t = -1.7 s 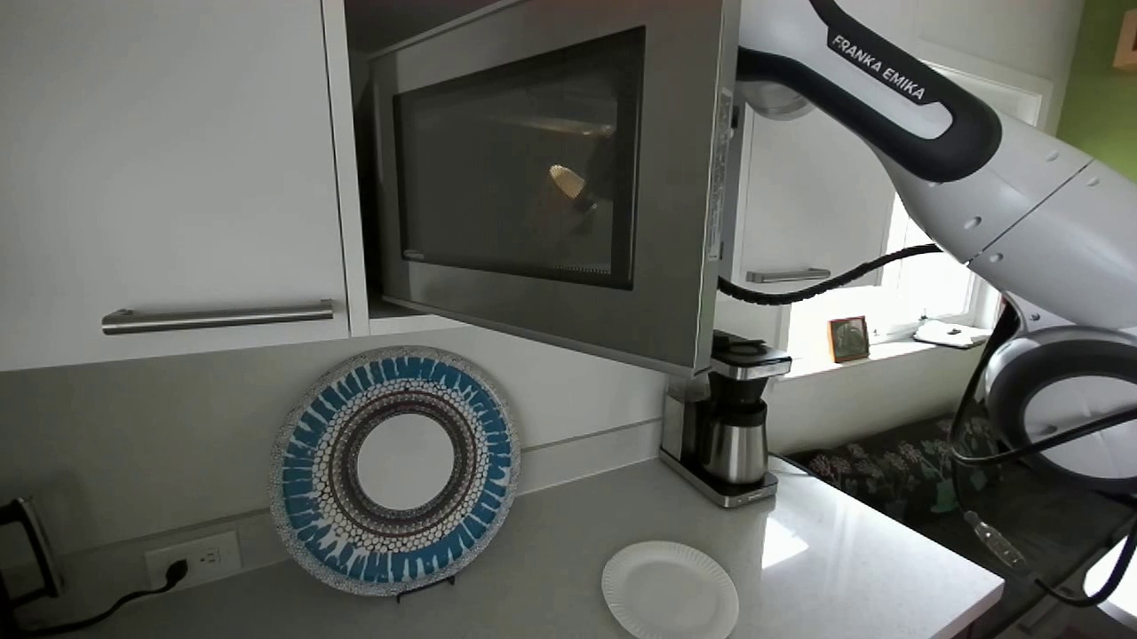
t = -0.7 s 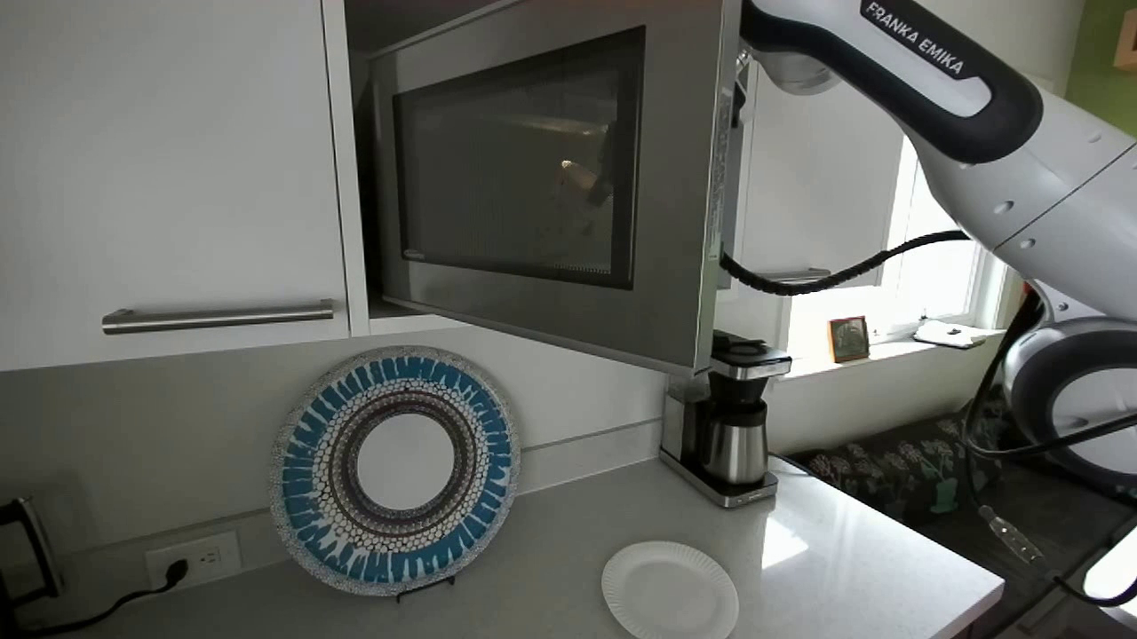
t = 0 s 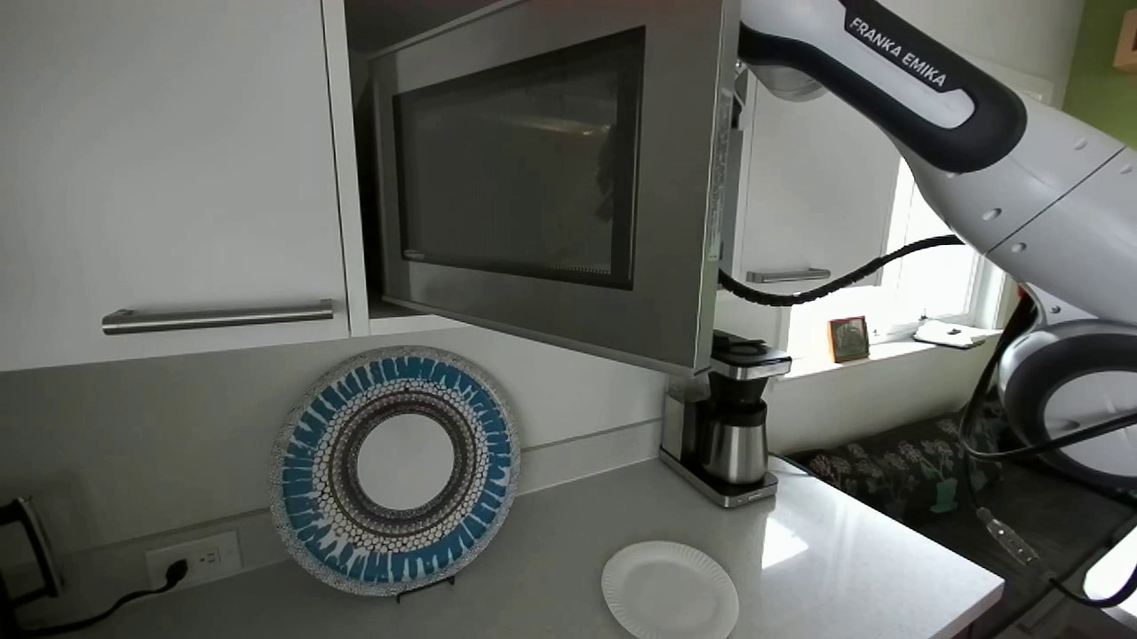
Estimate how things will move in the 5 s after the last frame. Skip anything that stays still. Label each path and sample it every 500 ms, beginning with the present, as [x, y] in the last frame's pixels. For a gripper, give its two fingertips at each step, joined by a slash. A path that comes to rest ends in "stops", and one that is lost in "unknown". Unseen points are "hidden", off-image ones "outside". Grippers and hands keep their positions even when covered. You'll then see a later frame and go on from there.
tan oblong food item: [602, 183] [605, 185] [603, 187] [593, 186] [586, 185] [584, 185] [582, 187] [577, 188] stops
gripper: [603, 219]/[593, 203] [607, 223]/[598, 208] [614, 230]/[590, 195] [602, 235]/[573, 197] [591, 223]/[560, 181] [593, 225]/[560, 183] [605, 227]/[569, 187] [597, 231]/[553, 194] [588, 223]/[543, 186] [594, 224]/[550, 189] [597, 226]/[559, 190]

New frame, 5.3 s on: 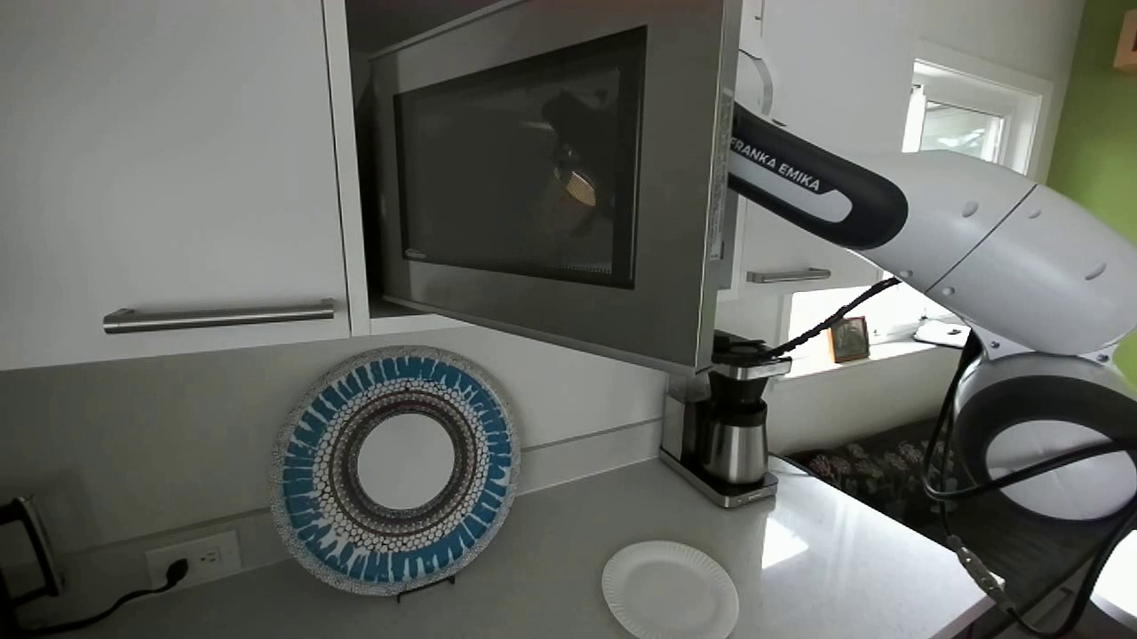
tan oblong food item: [576, 193] [567, 190] [563, 190] [567, 192] [567, 192] [558, 196] [550, 201] [546, 204] stops
gripper: [589, 222]/[561, 191] [586, 227]/[551, 186] [581, 226]/[544, 185] [593, 218]/[550, 184] [593, 218]/[549, 185] [585, 214]/[537, 189] [565, 199]/[516, 179] [557, 193]/[508, 179] stops

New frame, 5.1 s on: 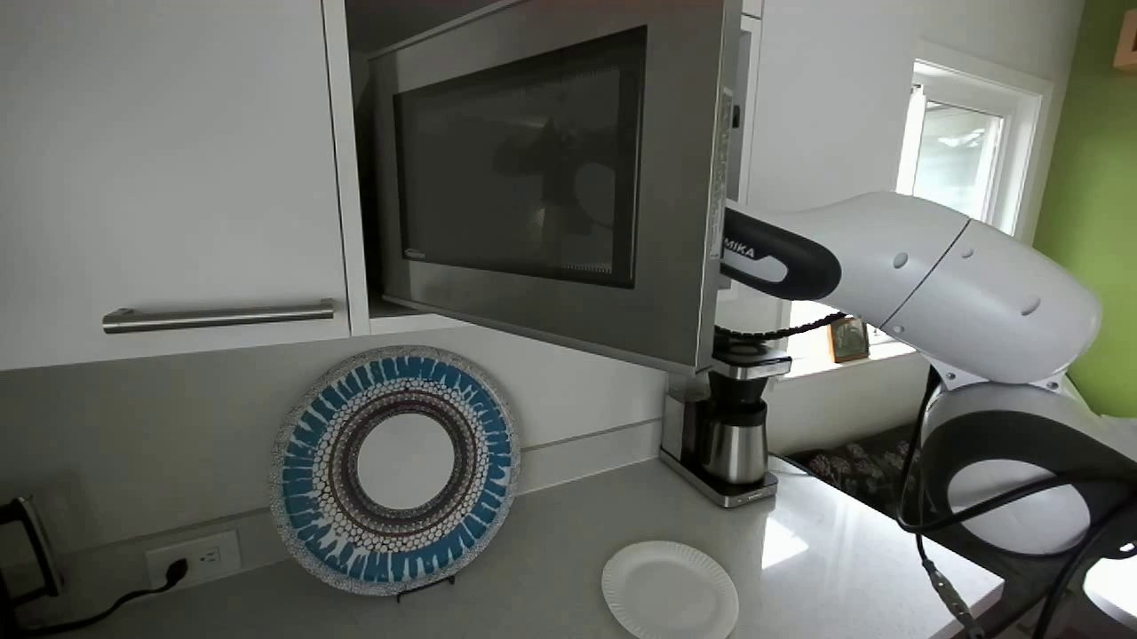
tan oblong food item: [540, 208] [524, 212] [526, 221] [526, 225] [526, 225] [520, 214] stops
gripper: [555, 185]/[504, 180] [549, 177]/[500, 178] [548, 181]/[498, 171] [551, 178]/[500, 164] [549, 175]/[498, 165] [552, 175]/[502, 178] [550, 173]/[501, 179] [545, 169]/[498, 180] [537, 172]/[488, 165] stops

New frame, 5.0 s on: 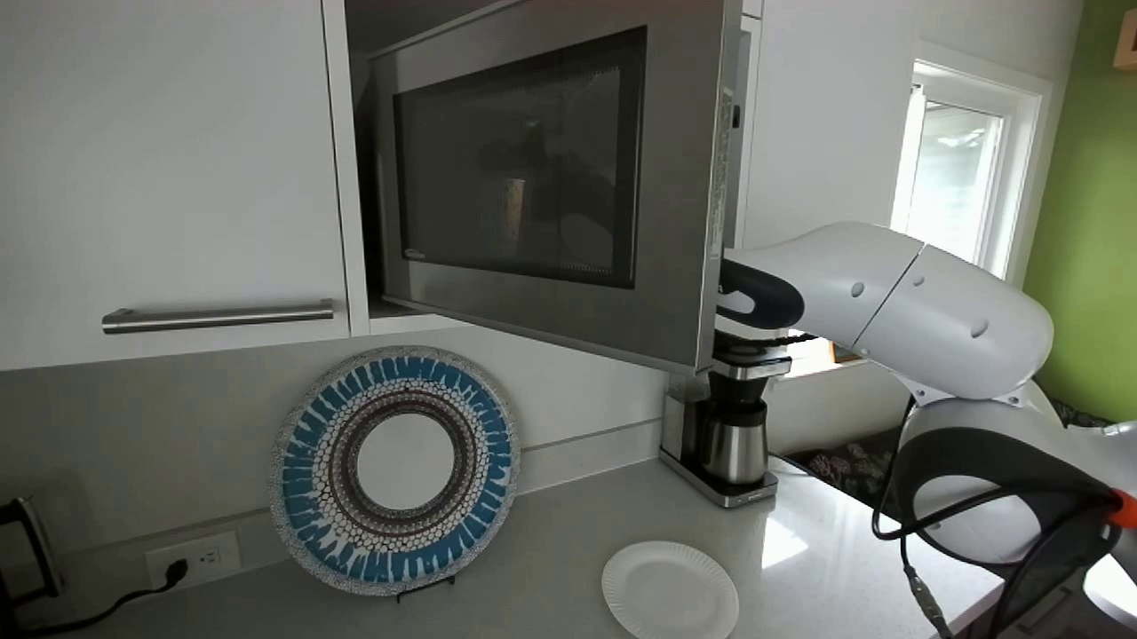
stainless steel microwave door: [544, 172] [544, 172] [544, 172] [544, 172] [544, 172] [544, 172] [544, 172] [538, 173] [522, 178] stops
gripper: [535, 169]/[486, 168] [531, 166]/[484, 171] [529, 168]/[481, 170] [538, 176]/[487, 169] [556, 164]/[502, 154] [560, 163]/[507, 153] [590, 184]/[535, 177] [623, 180]/[564, 175] [660, 166]/[600, 167] [640, 148]/[581, 154] [624, 130]/[565, 123]

